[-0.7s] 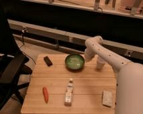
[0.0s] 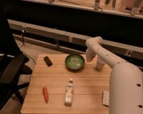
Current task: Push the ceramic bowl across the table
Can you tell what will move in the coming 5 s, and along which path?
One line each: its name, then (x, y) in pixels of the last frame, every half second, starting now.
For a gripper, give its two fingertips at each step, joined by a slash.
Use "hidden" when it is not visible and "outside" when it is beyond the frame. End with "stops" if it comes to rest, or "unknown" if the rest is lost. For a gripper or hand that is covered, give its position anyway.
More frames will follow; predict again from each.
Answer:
green ceramic bowl: (75, 62) (74, 62) (72, 62) (70, 62) (68, 62) (66, 62) (65, 62) (65, 62) (64, 62) (63, 62) (63, 62)
robot's right gripper: (89, 62)/(88, 62) (86, 63)/(86, 63) (84, 63)/(84, 62) (82, 62)/(82, 62) (80, 63)/(80, 62) (79, 63)/(79, 62) (78, 63)/(78, 63) (77, 63)/(77, 63) (77, 63)/(76, 63) (76, 63)/(76, 63) (75, 64)/(75, 63)

